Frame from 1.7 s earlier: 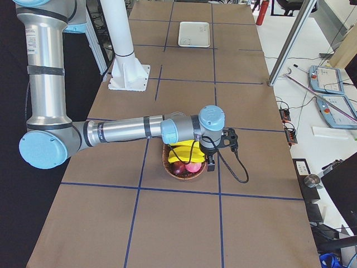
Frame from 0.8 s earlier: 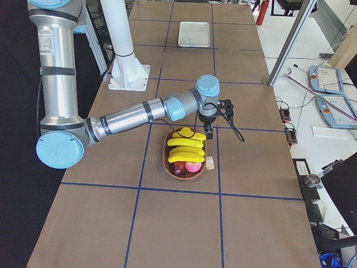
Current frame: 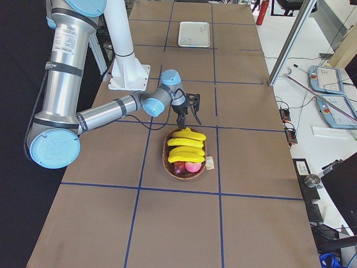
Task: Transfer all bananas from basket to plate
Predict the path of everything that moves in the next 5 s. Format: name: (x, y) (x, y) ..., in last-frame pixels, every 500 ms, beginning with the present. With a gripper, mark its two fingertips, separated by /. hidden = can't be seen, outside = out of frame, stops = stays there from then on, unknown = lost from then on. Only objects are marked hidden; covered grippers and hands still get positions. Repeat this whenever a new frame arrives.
yellow banana: (190, 135) (190, 135) (190, 134) (190, 133) (192, 119) (201, 103) (216, 87) (220, 74) (217, 64) (214, 54) (212, 49)
robot's left gripper: outside outside outside outside outside outside outside/(216, 2) (223, 15)/(222, 18) (224, 27)/(226, 27) (219, 43)/(222, 40) (215, 48)/(218, 45)
robot's right gripper: (186, 115)/(184, 128) (184, 123)/(182, 136) (183, 127)/(182, 139) (183, 130)/(181, 138) (182, 120)/(181, 126) (193, 99)/(193, 105) (209, 85)/(209, 91) (218, 72)/(218, 78) (213, 60)/(212, 66) (204, 49)/(204, 55) (201, 45)/(201, 51)

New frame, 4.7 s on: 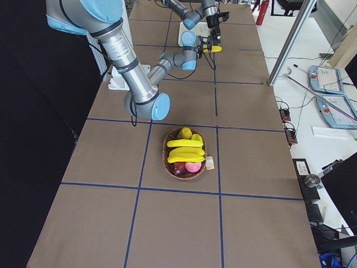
yellow banana: (212, 49) (212, 49) (212, 48) (211, 48) (211, 48) (211, 48) (213, 44) (214, 37) (216, 30) (206, 25) (197, 22)
robot's left gripper: (216, 46)/(219, 43) (215, 48)/(218, 45) (213, 49)/(216, 47) (212, 51)/(215, 50) (213, 51)/(215, 50) (213, 51)/(214, 50) (214, 50)/(215, 50) (216, 48)/(217, 47) (221, 33)/(223, 33) (211, 26)/(212, 27) (199, 21)/(201, 22)
robot's right gripper: (202, 47)/(202, 52) (201, 46)/(201, 52) (201, 45)/(201, 51) (201, 45)/(201, 51) (202, 46)/(202, 51) (202, 46)/(202, 52) (203, 44)/(203, 53) (205, 43)/(205, 57) (212, 57)/(210, 69) (218, 73)/(217, 84) (221, 84)/(221, 96)

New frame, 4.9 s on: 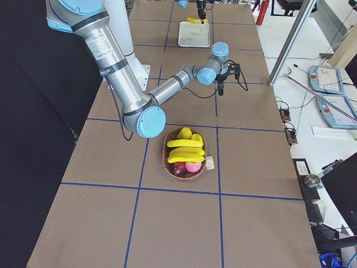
yellow banana: (185, 143) (185, 143) (185, 143) (185, 143) (185, 143) (186, 143) (187, 142) (188, 140) (189, 136) (190, 131) (191, 125)
robot's left gripper: (201, 22)/(202, 23) (199, 20)/(200, 22) (200, 22)/(202, 24) (203, 20)/(205, 24) (212, 20)/(214, 22) stops
robot's right gripper: (221, 82)/(221, 94) (221, 85)/(221, 97) (221, 86)/(222, 98) (214, 91)/(214, 104) (191, 109)/(192, 123) (178, 125)/(179, 140) (178, 132)/(178, 145) (178, 133)/(177, 145) (177, 134)/(177, 144) (178, 136)/(178, 142) (180, 127)/(180, 132)

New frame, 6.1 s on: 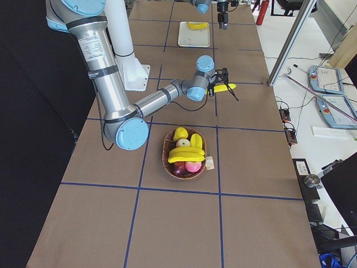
yellow banana: (221, 88) (221, 71) (220, 62) (219, 58) (217, 55) (216, 54) (216, 53) (215, 51) (214, 46) (213, 41) (205, 34)
robot's left gripper: (220, 28)/(224, 29) (224, 33)/(230, 33) (223, 44)/(229, 43) (218, 50)/(225, 50) (214, 54)/(221, 54) (214, 57)/(220, 56) (216, 57)/(219, 57) (217, 57)/(219, 57) (218, 55)/(220, 55) (218, 44)/(220, 44) (209, 35)/(211, 36)
robot's right gripper: (211, 89)/(212, 94) (212, 69)/(213, 74) (208, 58)/(209, 63) (206, 55)/(206, 60) (206, 54)/(206, 59) (206, 53)/(206, 58) (205, 53)/(205, 58) (205, 51)/(205, 60) (206, 53)/(206, 67) (212, 68)/(211, 81) (215, 77)/(214, 90)

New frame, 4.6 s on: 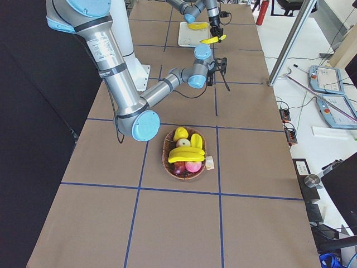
yellow banana: (213, 40) (203, 32) (198, 29) stops
robot's left gripper: (217, 42)/(219, 42) (206, 33)/(208, 34) (199, 29)/(201, 30) (200, 25)/(203, 28) (204, 16)/(208, 21) (213, 15)/(215, 19) (214, 19)/(217, 24) stops
robot's right gripper: (213, 71)/(212, 84) (215, 77)/(214, 90) (215, 78)/(214, 90) (215, 77)/(214, 90) (215, 78)/(215, 91) (206, 88)/(207, 100) (192, 113)/(196, 125) (185, 138)/(189, 152) (182, 149)/(185, 164) (180, 154)/(183, 168) (181, 153)/(183, 166)

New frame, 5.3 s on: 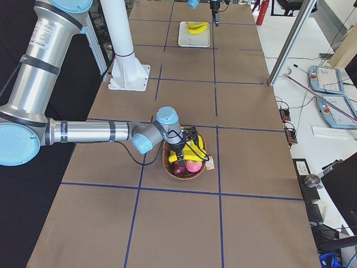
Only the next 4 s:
curved yellow banana: (186, 157) (186, 157) (186, 157) (185, 157) (181, 158) (183, 155) (189, 147) (203, 131) (217, 114)
robot's right gripper: (181, 152)/(183, 166) (181, 151)/(184, 165) (182, 150)/(185, 164) (182, 150)/(185, 163) (182, 152)/(184, 164) (183, 154)/(184, 158) (187, 143)/(188, 148) (203, 124)/(205, 128) (218, 110)/(220, 114)

